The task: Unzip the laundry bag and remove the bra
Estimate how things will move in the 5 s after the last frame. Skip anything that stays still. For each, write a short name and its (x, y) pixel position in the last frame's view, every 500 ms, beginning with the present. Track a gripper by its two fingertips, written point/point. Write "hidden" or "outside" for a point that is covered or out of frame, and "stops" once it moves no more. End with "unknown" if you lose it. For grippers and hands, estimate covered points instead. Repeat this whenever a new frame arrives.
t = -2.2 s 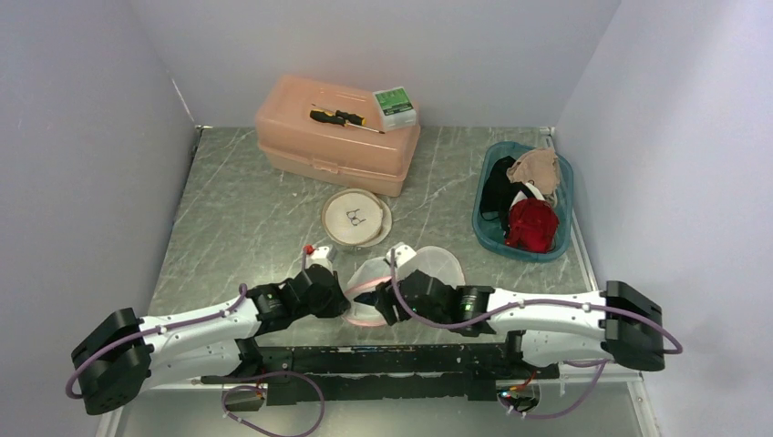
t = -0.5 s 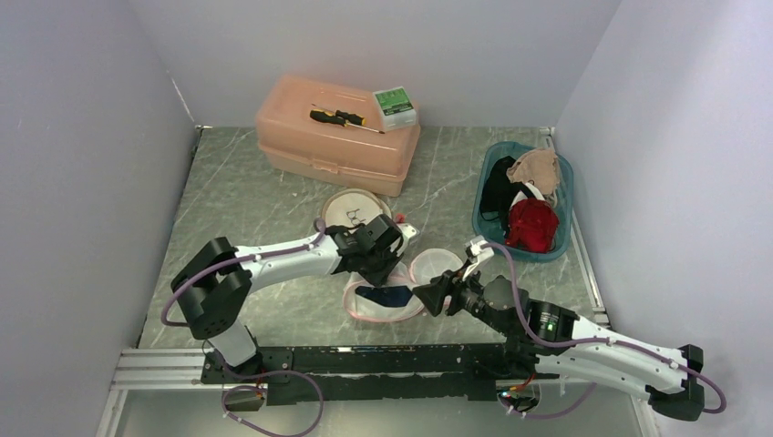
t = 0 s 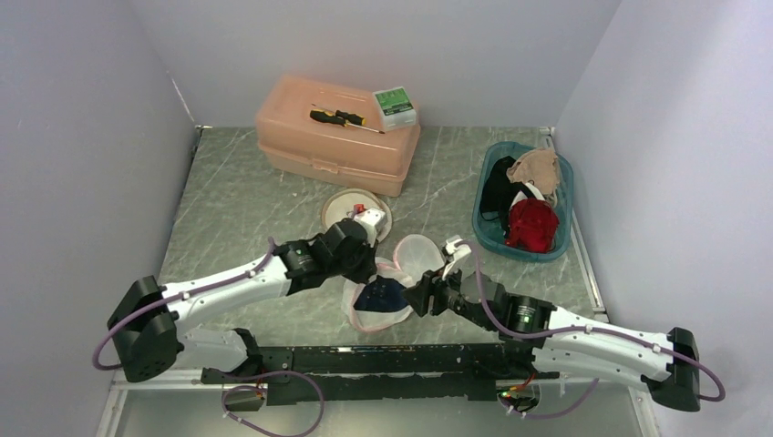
white mesh laundry bag with pink trim: (393, 285) (393, 281) (394, 278) (393, 276) (392, 275) (391, 275) (392, 276) (391, 276) (389, 273) (391, 270) (400, 268)
robot's left gripper: (376, 270)/(376, 270) (371, 272)/(371, 272) (374, 271)/(374, 271) (378, 270)/(378, 270) (380, 272)/(380, 272) (378, 275)/(378, 275) (376, 276)/(376, 276) (376, 278)/(376, 278) (374, 274)/(374, 274) (341, 277)/(369, 276) (349, 302)/(372, 298)
robot's right gripper: (401, 291)/(416, 283) (381, 294)/(395, 287) (392, 289)/(411, 284) (395, 295)/(418, 290) (390, 294)/(411, 289) (379, 295)/(393, 290) (383, 299)/(401, 296) (377, 297)/(391, 295) (379, 290)/(379, 290) (395, 287)/(396, 287) (397, 284)/(397, 284)

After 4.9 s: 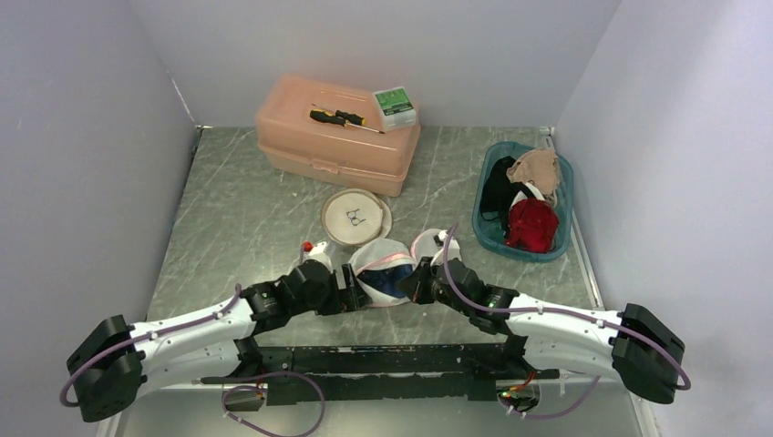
robot's left gripper: (345, 303)/(370, 299) (368, 296)/(368, 296) (367, 297)/(367, 297) (357, 286)/(357, 286) (346, 301)/(358, 299) (358, 304)/(377, 297) (361, 308)/(380, 295) (369, 314)/(391, 301) (370, 308)/(392, 295) (385, 299)/(385, 299) (388, 306)/(388, 306)

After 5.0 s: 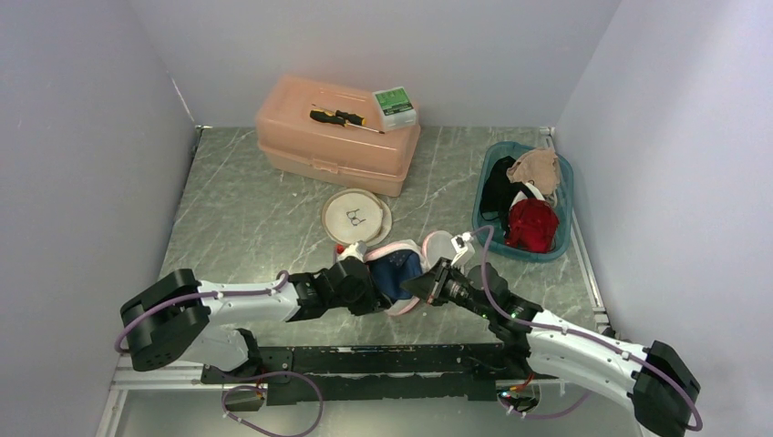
white mesh laundry bag with pink trim: (405, 273) (396, 273) (389, 286) (390, 299) (391, 301) (392, 303) (395, 302) (398, 300) (398, 299) (399, 296) (400, 302)
navy blue bra: (394, 274) (389, 276) (382, 276) (382, 281) (385, 286) (384, 290) (386, 286) (387, 276) (387, 260) (381, 242) (385, 228)
robot's left gripper: (389, 306)/(389, 306) (379, 298)/(379, 298) (330, 300)/(357, 294) (308, 275)/(340, 276) (350, 275)/(379, 281) (366, 280)/(378, 281) (380, 279)/(380, 279) (379, 267)/(379, 267) (377, 247)/(377, 247) (367, 229)/(367, 229) (367, 214)/(367, 214)
robot's right gripper: (402, 283)/(403, 283) (399, 289)/(399, 289) (398, 288)/(399, 288) (400, 289)/(400, 289) (401, 296)/(401, 296) (402, 299)/(403, 299) (401, 300)/(414, 287) (421, 272)/(441, 264) (430, 268)/(451, 266) (431, 266)/(451, 263) (435, 258)/(448, 253)

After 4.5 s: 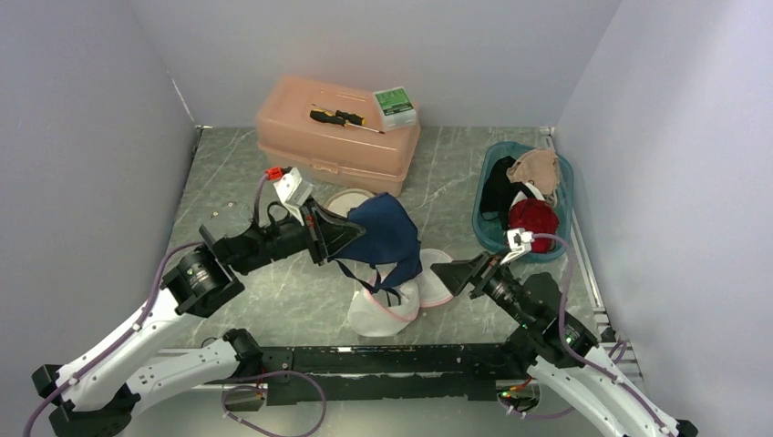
navy blue bra: (380, 240) (385, 227) (389, 217) (396, 226) (409, 235) (406, 263) (404, 273) (403, 266) (403, 265) (422, 257) (467, 240)
robot's left gripper: (366, 227)/(366, 227) (366, 212)/(366, 212) (372, 203)/(372, 203) (384, 211)/(384, 211) (396, 219)/(396, 219) (389, 233)/(389, 233) (394, 247)/(394, 247) (386, 236)/(386, 236) (387, 234)/(387, 234) (390, 219)/(390, 221) (340, 190)/(361, 227)
robot's right gripper: (433, 264)/(451, 262) (434, 259)/(446, 253) (418, 259)/(426, 251) (418, 241)/(426, 232) (434, 225)/(450, 218) (446, 268)/(459, 232) (436, 305)/(429, 260) (445, 305)/(443, 261) (426, 288)/(425, 252) (420, 270)/(420, 270) (461, 186)/(462, 186)

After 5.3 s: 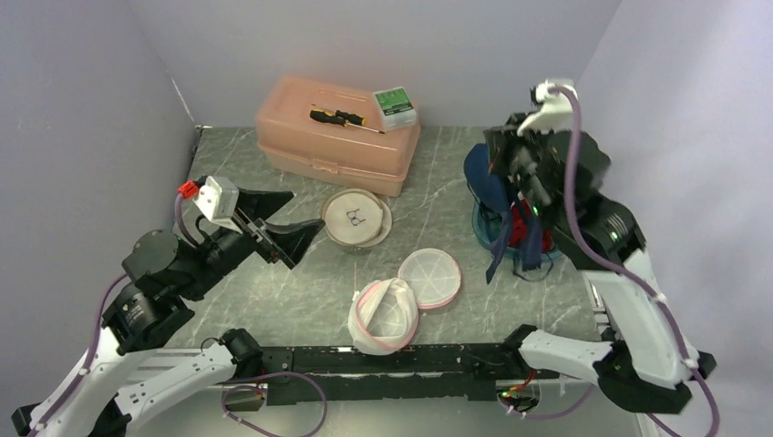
navy blue bra: (501, 205) (505, 168) (521, 143) (533, 132) (519, 166) (512, 186) (508, 194) (508, 194) (508, 194) (513, 194) (516, 194)
robot's left gripper: (297, 193)/(326, 218) (317, 216)/(346, 229) (320, 226)/(349, 237) (324, 233)/(352, 244) (339, 245)/(364, 254) (349, 255)/(371, 262) (352, 265)/(372, 270) (353, 266)/(373, 271) (352, 270)/(372, 274) (345, 283)/(367, 284) (347, 304)/(368, 303)
robot's right gripper: (489, 131)/(489, 131) (531, 107)/(531, 107) (552, 66)/(553, 67) (554, 67)/(555, 68) (527, 125)/(528, 126) (517, 163)/(518, 163) (507, 204)/(511, 207) (512, 190)/(532, 207) (490, 179)/(495, 185) (460, 190)/(473, 197) (444, 266)/(465, 272)

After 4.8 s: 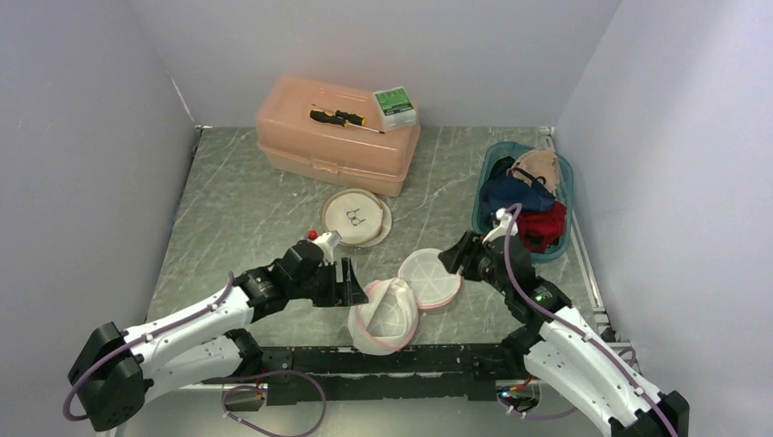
white mesh laundry bag with pink trim: (401, 302) (401, 302) (397, 301) (402, 284) (408, 258) (394, 244) (389, 253) (391, 257) stops
robot's left gripper: (345, 300)/(367, 299) (352, 310)/(369, 309) (357, 314)/(363, 314) (360, 301)/(360, 301) (355, 250)/(355, 250) (358, 244)/(358, 244) (351, 266)/(351, 266) (338, 238)/(367, 241) (372, 232)/(396, 213) (384, 216)/(401, 185) (403, 217)/(413, 200)
robot's right gripper: (441, 253)/(459, 257) (448, 272)/(472, 283) (445, 279)/(450, 281) (452, 247)/(452, 247) (468, 209)/(468, 209) (441, 216)/(442, 216) (442, 226)/(442, 226) (440, 232)/(441, 232) stops

